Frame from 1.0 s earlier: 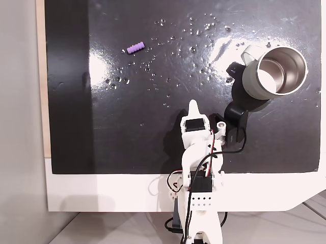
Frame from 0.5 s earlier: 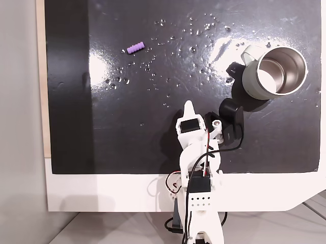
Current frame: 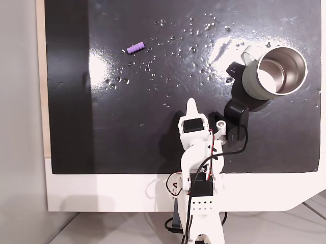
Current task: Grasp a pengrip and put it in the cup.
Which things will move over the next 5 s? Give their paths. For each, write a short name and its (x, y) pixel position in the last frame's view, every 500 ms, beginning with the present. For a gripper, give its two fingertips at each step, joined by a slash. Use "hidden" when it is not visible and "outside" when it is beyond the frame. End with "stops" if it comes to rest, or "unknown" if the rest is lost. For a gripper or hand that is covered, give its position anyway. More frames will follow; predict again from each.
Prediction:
gripper: (195, 102)/(195, 102) (211, 54)/(211, 54) (208, 36)/(208, 36) (180, 38)/(180, 38) (164, 39)/(164, 39) (155, 34)/(152, 27) (148, 54)/(138, 39) (142, 60)/(135, 51) (143, 63)/(142, 63) (137, 58)/(137, 57) (181, 52)/(181, 52)

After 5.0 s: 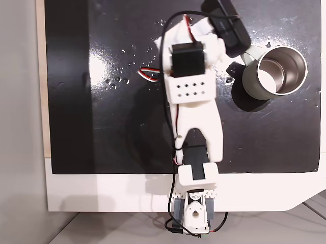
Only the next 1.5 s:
gripper: (181, 52)/(181, 52) (265, 73)/(265, 72) (289, 70)/(289, 70) (289, 70)/(277, 40)

